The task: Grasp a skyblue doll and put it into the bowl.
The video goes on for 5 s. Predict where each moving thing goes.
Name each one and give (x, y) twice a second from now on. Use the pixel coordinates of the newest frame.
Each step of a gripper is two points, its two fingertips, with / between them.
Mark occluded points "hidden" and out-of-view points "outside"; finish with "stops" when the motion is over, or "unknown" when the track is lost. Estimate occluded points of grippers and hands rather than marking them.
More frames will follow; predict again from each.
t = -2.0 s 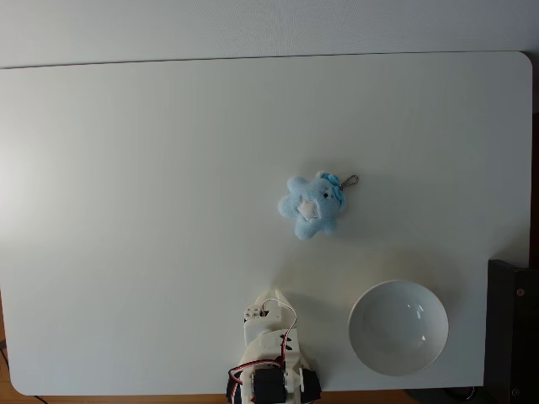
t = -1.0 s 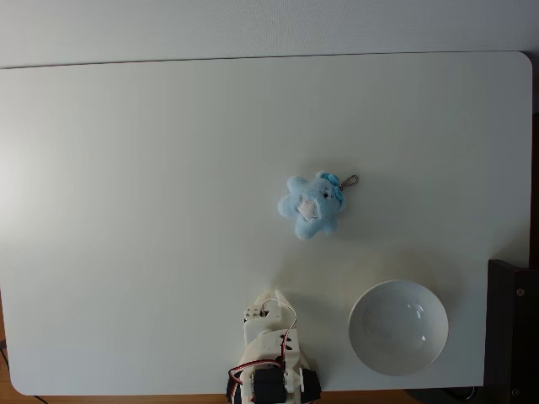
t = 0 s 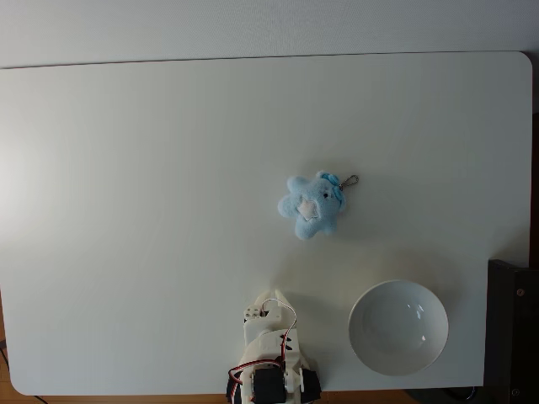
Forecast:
gripper: (272, 270)/(271, 270) (272, 270)/(271, 270) (272, 265)/(271, 265) (270, 243)/(259, 243) (269, 240)/(207, 242) (307, 265)/(219, 254) (340, 245)/(246, 221) (363, 188)/(281, 158) (355, 183)/(274, 151) (346, 186)/(273, 156) (344, 193)/(277, 163)

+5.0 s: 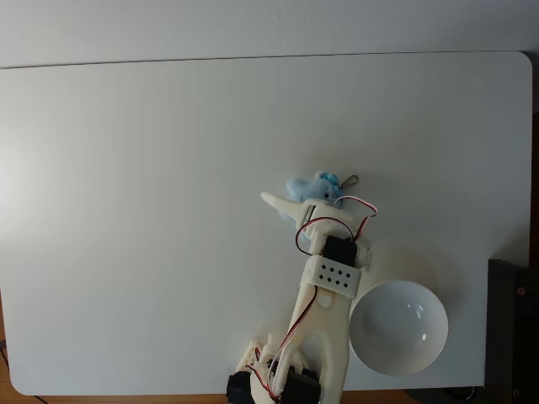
skyblue plush doll: (312, 205) (312, 205) (307, 203) (307, 203) (318, 245) (330, 286) (358, 334) (391, 354) (418, 342) (413, 339) (393, 328)
gripper: (344, 193)/(277, 163) (347, 178)/(284, 155) (329, 178)/(308, 172) (329, 177)/(323, 175) (337, 182)/(330, 180) (360, 229)/(352, 226) (417, 308)/(410, 301) (457, 353)/(453, 345) (487, 331)/(484, 324) (477, 324)/(473, 316) (480, 333)/(449, 254)

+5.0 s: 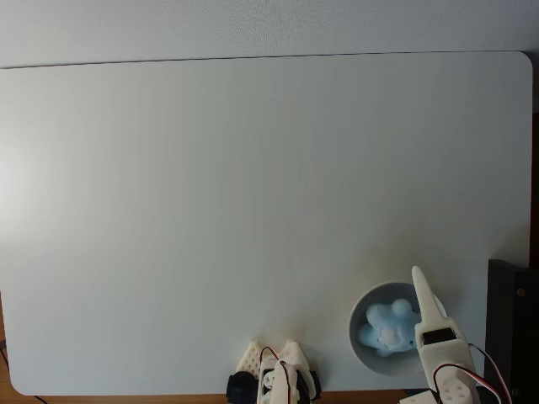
gripper: (480, 333)/(449, 254) (487, 318)/(457, 254) (422, 224)/(389, 204) (307, 208)/(307, 208) (264, 257)/(264, 257) (267, 264)/(267, 264) stops

